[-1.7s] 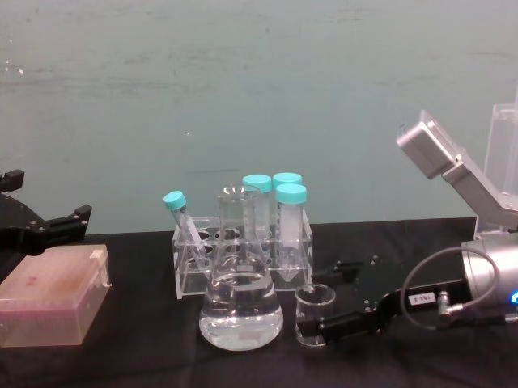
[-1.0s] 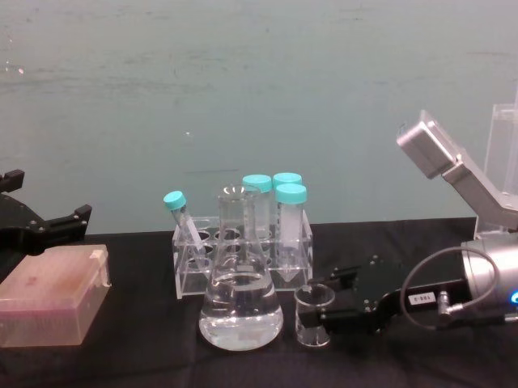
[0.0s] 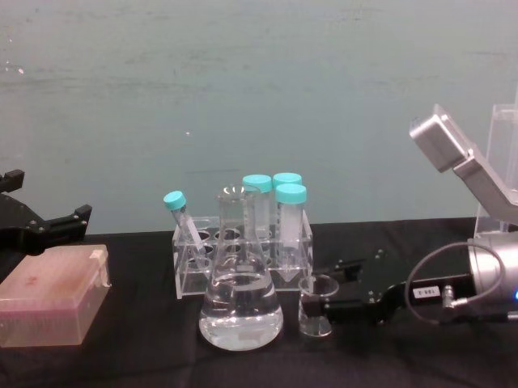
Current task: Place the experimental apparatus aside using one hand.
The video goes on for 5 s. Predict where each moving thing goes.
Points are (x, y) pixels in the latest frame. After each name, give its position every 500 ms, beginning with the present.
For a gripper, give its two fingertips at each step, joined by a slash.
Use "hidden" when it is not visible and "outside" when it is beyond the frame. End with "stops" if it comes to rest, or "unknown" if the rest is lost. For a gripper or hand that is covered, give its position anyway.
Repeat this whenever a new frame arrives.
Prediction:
small glass beaker: (317, 306) (327, 284) (347, 261) (372, 247) (389, 232) (411, 225) (422, 224) (432, 223) (440, 226) stops
robot's right gripper: (306, 302)/(315, 278) (314, 283)/(325, 260) (334, 252)/(350, 232) (360, 242)/(379, 226) (375, 226)/(397, 212) (396, 218)/(420, 207) (409, 216)/(434, 206) (419, 216)/(445, 206) (429, 218)/(456, 207) (427, 222)/(453, 212) (428, 222)/(454, 212)

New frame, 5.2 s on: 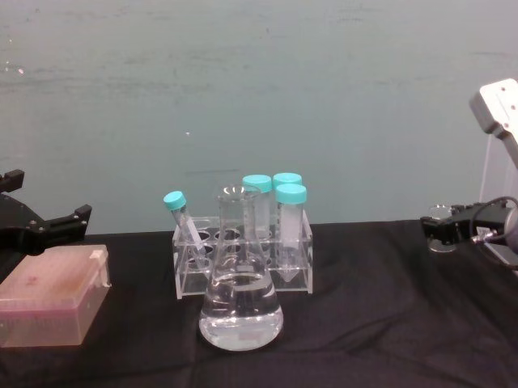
robot's right gripper: (428, 222)/(454, 211) (428, 221)/(454, 211) (418, 226)/(464, 208) (416, 227)/(466, 207) (414, 222)/(464, 201) (398, 206)/(447, 180) (377, 202)/(422, 173) (357, 205)/(397, 173) (334, 216)/(368, 182) (303, 222)/(330, 182) (278, 229)/(303, 188)

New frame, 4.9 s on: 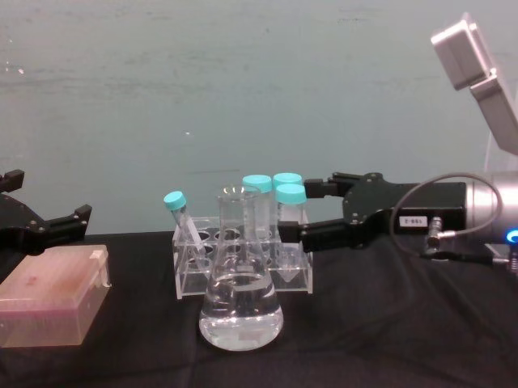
conical flask with clear liquid: (240, 277) (240, 277) (240, 277) (240, 277) (240, 277) (240, 277) (241, 276) (241, 275) (242, 274) (246, 274) (258, 268)
robot's right gripper: (281, 229)/(306, 187) (266, 231)/(290, 190) (245, 234)/(268, 192) (228, 233)/(252, 191) (217, 235)/(241, 193) (217, 238)/(242, 197) (217, 238)/(242, 197) (221, 229)/(236, 204) (223, 226)/(235, 206) (226, 228)/(238, 208) (237, 218)/(250, 200)

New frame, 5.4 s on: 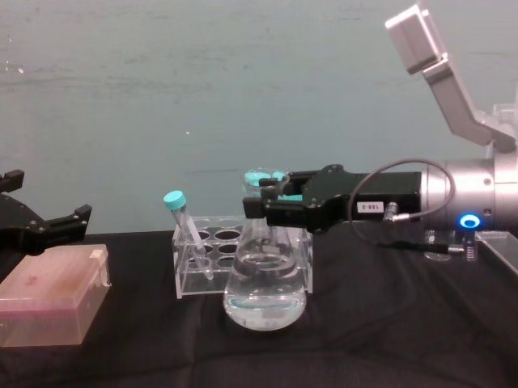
conical flask with clear liquid: (265, 259) (277, 255) (290, 252) (299, 247) (312, 242) (334, 244) (356, 243) (380, 241) (401, 238) (421, 237) (441, 240)
robot's right gripper: (247, 204)/(261, 187) (260, 196)/(274, 180) (271, 192)/(285, 177) (281, 185)/(295, 171) (294, 178)/(309, 164) (313, 180)/(328, 167) (340, 177)/(357, 166) (364, 175)/(382, 164) (388, 174)/(407, 164) (407, 169)/(429, 160) (430, 176)/(453, 168)

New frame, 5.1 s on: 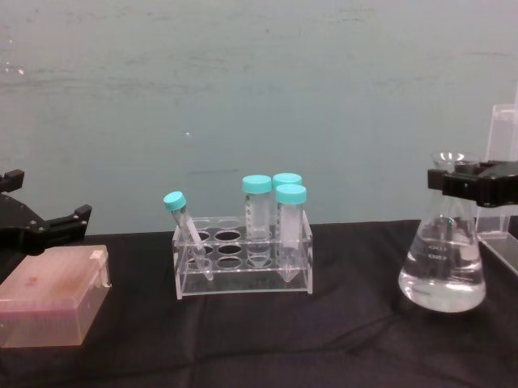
conical flask with clear liquid: (445, 241) (465, 238) (474, 236) (478, 237) (482, 242) (474, 240) (472, 242) (471, 245) stops
robot's right gripper: (434, 177)/(458, 169) (454, 176)/(478, 168) (464, 175)/(488, 168) (468, 176)/(493, 169) (471, 182)/(496, 175) (463, 180)/(488, 173) (461, 184)/(486, 177) (457, 188)/(482, 181) (456, 190)/(481, 183) (453, 192)/(485, 182) (444, 194)/(496, 179)

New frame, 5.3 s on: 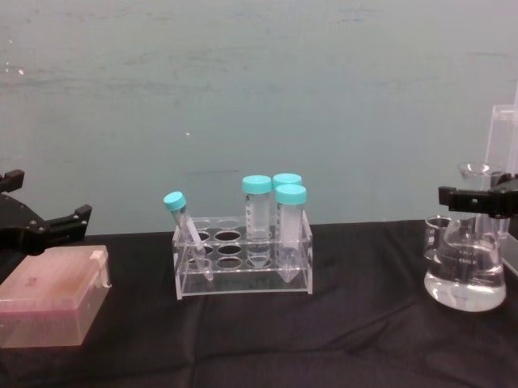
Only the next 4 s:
robot's right gripper: (444, 194)/(496, 179) (452, 190)/(507, 173) (470, 189)/outside (464, 188)/(516, 166) (419, 197)/(464, 171) stops

